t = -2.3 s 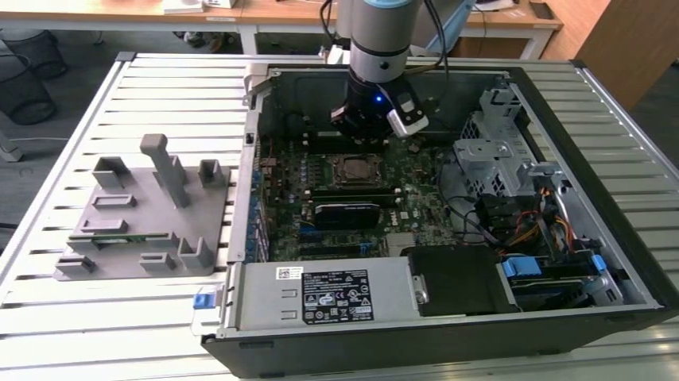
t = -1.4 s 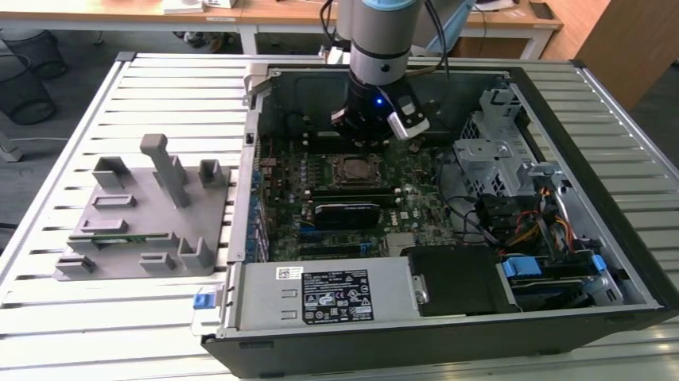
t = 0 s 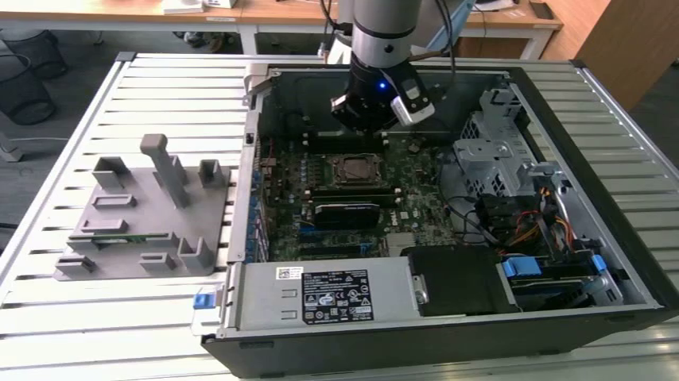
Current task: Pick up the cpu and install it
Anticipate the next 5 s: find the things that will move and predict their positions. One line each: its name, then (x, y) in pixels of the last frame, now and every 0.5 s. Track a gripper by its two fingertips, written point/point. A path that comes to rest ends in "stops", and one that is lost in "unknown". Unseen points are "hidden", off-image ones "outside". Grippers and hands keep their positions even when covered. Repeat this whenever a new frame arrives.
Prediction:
gripper: (365, 146)/(365, 146) (365, 148)/(365, 148) (366, 152)/(366, 152) (367, 154)/(366, 154) (368, 147)/(368, 147) (369, 149)/(368, 149) (370, 156)/(369, 156) (365, 158)/(365, 158) (366, 165)/(365, 165) (366, 168)/(366, 168) (364, 172)/(364, 172)

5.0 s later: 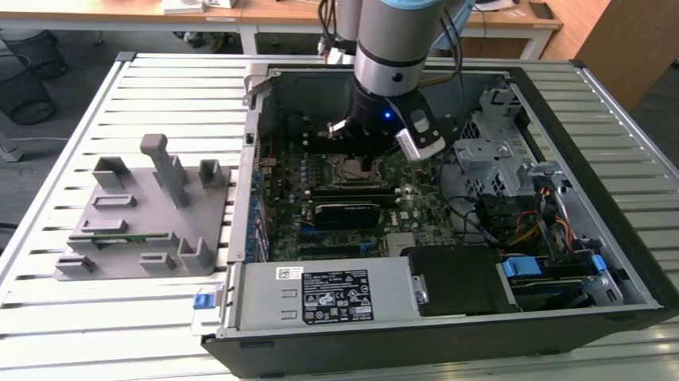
gripper: (364, 172)/(364, 172) (363, 175)/(362, 175) (361, 176)/(361, 176) (354, 177)/(354, 177) (349, 178)/(348, 178) (348, 181)/(347, 181) (347, 185)/(347, 185) (346, 186)/(346, 186) (346, 185)/(346, 185) (345, 187)/(344, 187) (341, 187)/(341, 187)

